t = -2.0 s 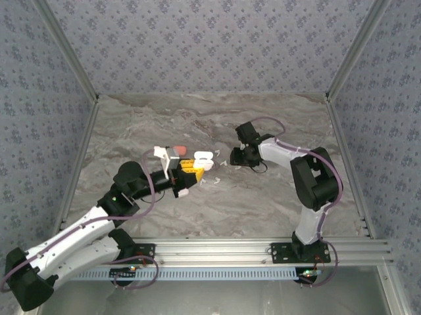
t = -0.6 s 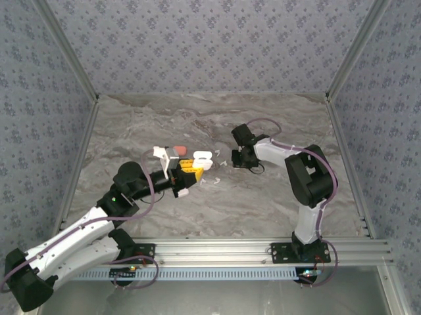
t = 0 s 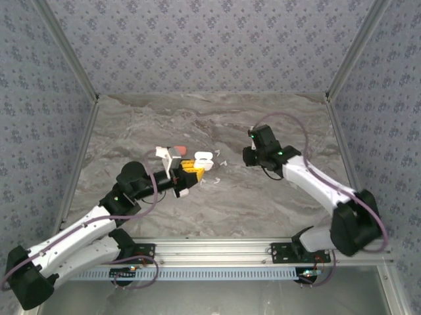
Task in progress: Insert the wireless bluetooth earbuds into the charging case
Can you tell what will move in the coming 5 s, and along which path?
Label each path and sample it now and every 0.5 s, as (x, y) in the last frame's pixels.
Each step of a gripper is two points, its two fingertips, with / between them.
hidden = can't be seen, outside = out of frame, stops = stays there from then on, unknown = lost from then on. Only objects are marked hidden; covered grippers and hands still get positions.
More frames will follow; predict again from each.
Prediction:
white charging case: (204, 161) (220, 159) (224, 158) (225, 159) (226, 160) (227, 161) (226, 160) (210, 161) (201, 161) (200, 162) (198, 163)
white earbud: hidden (254, 153) (241, 155) (235, 158) (231, 160) (229, 162) (229, 161) (214, 161) (205, 161) (203, 162) (202, 163)
robot's left gripper: (202, 166)/(203, 169) (217, 164)/(219, 166) (223, 162)/(224, 165) (223, 164)/(224, 166) (224, 164)/(225, 167) (225, 166)/(226, 169) (225, 166)/(226, 168) (208, 162)/(210, 165) (197, 167)/(199, 170) stops
robot's right gripper: (246, 155)/(251, 154) (256, 148)/(260, 145) (243, 152)/(247, 148) (235, 154)/(239, 149) (233, 157)/(236, 153) (230, 160)/(234, 154) (230, 149)/(240, 137) (237, 153)/(250, 149) (231, 166)/(241, 165) (220, 158)/(229, 157) (222, 160)/(229, 160)

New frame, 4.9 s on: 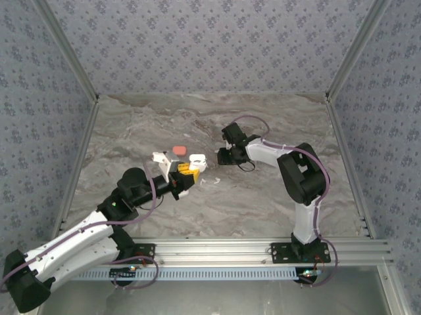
white charging case: (198, 163) (198, 163) (198, 163) (205, 165) (216, 166) stops
white earbud: (202, 163) (202, 163) (202, 163) (209, 165) (220, 165) hidden hidden (222, 167) hidden hidden hidden
white earbud: hidden hidden hidden (232, 150) (226, 158) (220, 163) (216, 163) stops
robot's left gripper: (196, 168)/(198, 170) (196, 168)/(198, 171) (196, 168)/(198, 171) (203, 171)/(205, 173) (215, 170)/(217, 173) (217, 171)/(218, 174) stops
robot's right gripper: (222, 160)/(229, 160) (223, 161)/(228, 161) (227, 160)/(230, 159) (236, 145)/(240, 143) (228, 158)/(232, 154) (222, 163)/(225, 159) (218, 164)/(221, 160) (214, 164)/(220, 155) (225, 160)/(239, 147) (215, 167)/(225, 158) (216, 171)/(224, 161)

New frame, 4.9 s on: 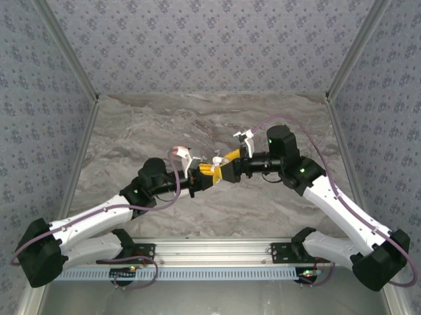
white charging case: (219, 166) (220, 169) (223, 167) (237, 158) (246, 155) (248, 161) (248, 161) hidden hidden hidden hidden
robot's left gripper: (218, 170)/(219, 173) (218, 171)/(220, 174) (221, 170)/(223, 172) (232, 157)/(234, 158) (244, 157)/(247, 157) (241, 161)/(248, 160) (225, 148)/(236, 149) (177, 143)/(193, 142) (140, 156)/(159, 149) (138, 162)/(158, 156) (137, 164)/(157, 157)
robot's right gripper: (215, 170)/(223, 161) (219, 173)/(228, 162) (243, 154)/(266, 148) (263, 163)/(288, 164) (268, 165)/(293, 167) (269, 166)/(293, 169) (263, 167)/(287, 168) (241, 170)/(263, 168) (202, 172)/(222, 160) (191, 178)/(204, 166) (189, 178)/(198, 169)

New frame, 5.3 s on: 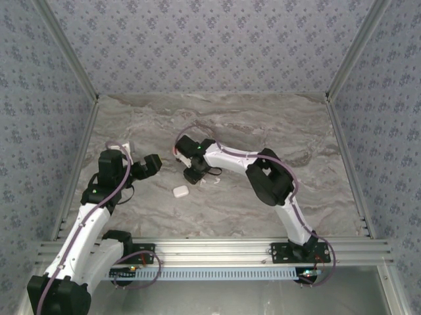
white charging case: hidden (203, 162) (202, 162) (201, 161) (201, 161) (202, 160) (205, 158) (205, 156) (202, 156) (199, 157) (194, 161)
robot's left gripper: (138, 165)/(158, 158) (155, 159)/(169, 155) (183, 155)/(190, 157) (197, 160)/(201, 161) (200, 161)/(202, 161) (201, 160)/(203, 161) (203, 157)/(204, 159) (202, 156)/(204, 158) (203, 158)/(204, 160) (193, 163)/(195, 165) (186, 167)/(188, 169)
robot's right gripper: (193, 178)/(199, 172) (201, 163)/(208, 155) (203, 164)/(209, 154) (202, 164)/(208, 154) (201, 165)/(207, 154) (202, 168)/(214, 150) (214, 159)/(229, 142) (216, 152)/(229, 140) (215, 146)/(229, 135) (228, 150)/(242, 146) (218, 173)/(231, 172)

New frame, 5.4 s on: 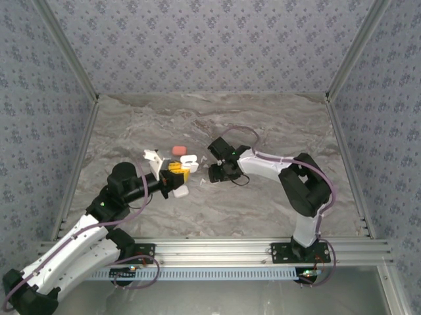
white charging case: (189, 163) (189, 163) (190, 164) (190, 164) (199, 165) (207, 167) (212, 167) (209, 166) (201, 166) (197, 167) (196, 168)
white earbud: (217, 180) hidden hidden hidden hidden hidden (236, 194) (242, 199) stops
robot's left gripper: (186, 168)/(188, 170) (186, 168)/(188, 170) (186, 168)/(188, 170) (187, 168)/(189, 171) (195, 167)/(197, 170) (209, 170)/(210, 172) (210, 170)/(211, 173) (207, 170)/(208, 172) (197, 169)/(199, 171) (193, 171)/(196, 173) (193, 171)/(195, 174)
robot's right gripper: (214, 178)/(225, 176) (212, 178)/(221, 177) (216, 179)/(222, 178) (218, 176)/(223, 175) (228, 159)/(233, 156) (224, 160)/(228, 155) (221, 162)/(225, 156) (233, 156)/(240, 150) (244, 187)/(253, 186) (237, 199)/(246, 198) (237, 197)/(245, 196)

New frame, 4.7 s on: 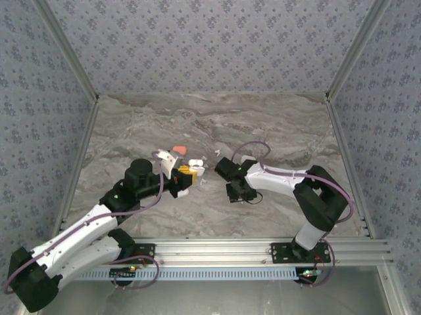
white charging case: (196, 167) (196, 168) (196, 168) (197, 169) (198, 169) (198, 169) (199, 167) (210, 163) (226, 163) (229, 154) (229, 154)
white earbud: (242, 199) (242, 199) (243, 201) (242, 203) (241, 203) (241, 203) hidden hidden hidden hidden (232, 151)
robot's left gripper: (193, 171)/(196, 173) (193, 171)/(195, 174) (194, 172)/(196, 174) (195, 172)/(197, 174) (195, 172)/(198, 174) (195, 172)/(198, 174) (195, 172)/(198, 174) (206, 166)/(208, 168) (224, 168)/(225, 171) (227, 159)/(229, 162) (228, 158)/(230, 161)
robot's right gripper: (236, 198)/(244, 197) (238, 197)/(244, 197) (244, 198)/(248, 198) (249, 193)/(254, 193) (237, 195)/(244, 195) (237, 200)/(243, 200) (237, 198)/(240, 198) (238, 155)/(241, 155) (240, 141)/(243, 141) (238, 139)/(240, 140) (235, 147)/(237, 147)

